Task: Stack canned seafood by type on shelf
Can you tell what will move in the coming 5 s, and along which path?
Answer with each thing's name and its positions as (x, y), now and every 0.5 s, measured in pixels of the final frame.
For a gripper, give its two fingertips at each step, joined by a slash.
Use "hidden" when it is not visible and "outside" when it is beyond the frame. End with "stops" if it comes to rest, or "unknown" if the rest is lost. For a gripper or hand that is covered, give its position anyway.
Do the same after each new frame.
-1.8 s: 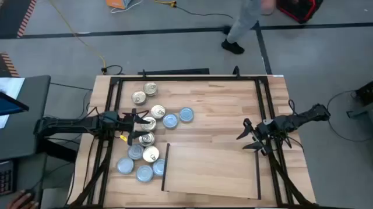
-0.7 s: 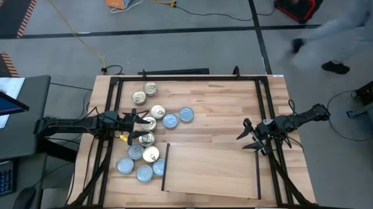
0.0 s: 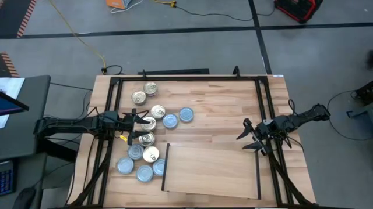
robot's left gripper: (150, 125)/(149, 133) (150, 125)/(149, 134) (150, 125)/(150, 133) (150, 122)/(150, 128) (150, 121)/(150, 128) (147, 112)/(146, 121) (146, 106)/(147, 115) (151, 92)/(155, 100) (150, 88)/(154, 97) (151, 95)/(155, 104) (153, 95)/(156, 104)
robot's right gripper: (242, 148)/(236, 139) (242, 148)/(236, 139) (242, 146)/(237, 137) (256, 137)/(249, 127) (255, 138)/(248, 128) (253, 138)/(245, 129) (247, 124)/(245, 114) (228, 104)/(231, 96) (197, 109)/(199, 100) (185, 112)/(187, 103) (192, 110)/(195, 104)

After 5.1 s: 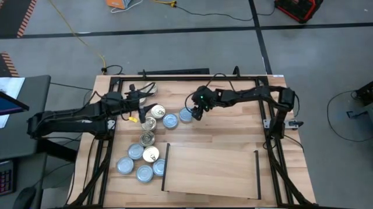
blue-lidded seafood can: (186, 115) (188, 114) (188, 114) (189, 115) (200, 113) (203, 109) (199, 112) hidden hidden hidden hidden
robot's left gripper: (155, 94)/(158, 103) (159, 95)/(162, 103) (159, 95)/(162, 104) (159, 95)/(162, 104) (158, 95)/(162, 104) (159, 96)/(162, 104) (159, 97)/(162, 106) (157, 100)/(160, 108) (156, 102)/(159, 110) stops
robot's right gripper: (191, 111)/(195, 106) (197, 111)/(199, 108) (198, 107)/(199, 105) (197, 113)/(198, 111) (208, 113)/(210, 111) (211, 110)/(212, 107) (203, 115)/(204, 102) (198, 121)/(193, 108) (201, 119)/(194, 107) (205, 116)/(196, 107) (207, 111)/(199, 105)

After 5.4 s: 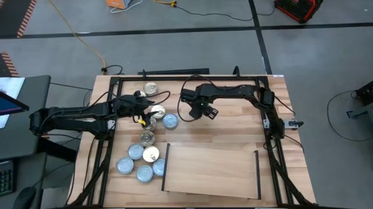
blue-lidded seafood can: hidden hidden (199, 126) (195, 148) (191, 154) (189, 157) stops
robot's left gripper: (155, 103)/(158, 111) (155, 102)/(158, 111) (156, 102)/(159, 110) (155, 102)/(158, 110) (150, 101)/(153, 111) (148, 103)/(151, 112) (148, 103)/(151, 112) (148, 103)/(151, 112) (151, 105)/(154, 114) (149, 101)/(154, 110) (150, 100)/(154, 109)
robot's right gripper: (205, 113)/(199, 108) (206, 109)/(203, 104) (196, 124)/(194, 122) (193, 149)/(192, 146) (188, 156)/(188, 152) (187, 156)/(188, 150) (188, 153)/(189, 147) (187, 142)/(189, 134) (178, 115)/(180, 107) (176, 114)/(179, 105) (174, 113)/(177, 104)

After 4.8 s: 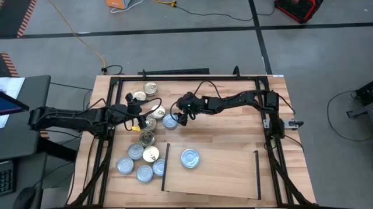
blue-lidded seafood can: (170, 121) (170, 121) (170, 121) (170, 121) (183, 118) (203, 111) (207, 109) (207, 109) (207, 109) (210, 108) (215, 106)
robot's right gripper: (175, 114)/(179, 105) (170, 113)/(173, 104) (167, 116)/(168, 106) (170, 117)/(172, 108) (186, 115)/(188, 106) (206, 102)/(211, 93) (211, 105)/(217, 99) (213, 106)/(219, 101) (217, 106)/(219, 104) (215, 108)/(218, 105) (222, 107)/(223, 107)

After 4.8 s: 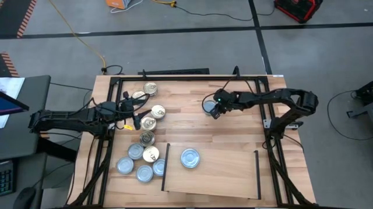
blue-lidded seafood can: (210, 107) (221, 105) (219, 101) (221, 97) hidden hidden hidden hidden hidden hidden (197, 106)
robot's left gripper: (148, 100)/(152, 109) (148, 100)/(152, 109) (148, 100)/(152, 109) (148, 100)/(152, 109) (148, 100)/(152, 109) (148, 100)/(152, 109) (148, 100)/(152, 109) (148, 100)/(152, 109) (148, 101)/(152, 110) (163, 99)/(166, 109) (182, 103)/(186, 115)
robot's right gripper: (218, 108)/(220, 106) (227, 109)/(227, 109) (228, 107)/(229, 107) (220, 104)/(224, 99) (217, 110)/(219, 97) (217, 110)/(213, 97) (219, 108)/(213, 96) (220, 106)/(213, 96) (218, 103)/(216, 99) (206, 102)/(204, 96) (198, 109)/(198, 103)

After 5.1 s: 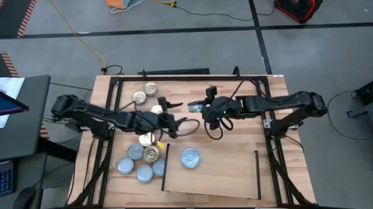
blue-lidded seafood can: (197, 107) (195, 114) (191, 120) (185, 123) (185, 143) (186, 164) (195, 161) (191, 156) (191, 155) (187, 154) (184, 154)
robot's left gripper: (184, 104)/(188, 116) (189, 106)/(193, 119) (191, 117)/(192, 122) (185, 119)/(186, 125) (184, 147)/(183, 152) (189, 159)/(186, 164) (197, 156)/(195, 160) (192, 152)/(189, 155) (193, 151)/(190, 154) (189, 152)/(186, 153) (184, 149)/(182, 151)
robot's right gripper: (199, 110)/(198, 103) (196, 117)/(195, 111) (194, 122)/(193, 115) (200, 125)/(202, 108) (209, 107)/(216, 96) (210, 109)/(217, 100) (211, 108)/(218, 98) (211, 108)/(217, 98) (211, 108)/(217, 98) (206, 128)/(208, 115) (195, 146)/(194, 132)

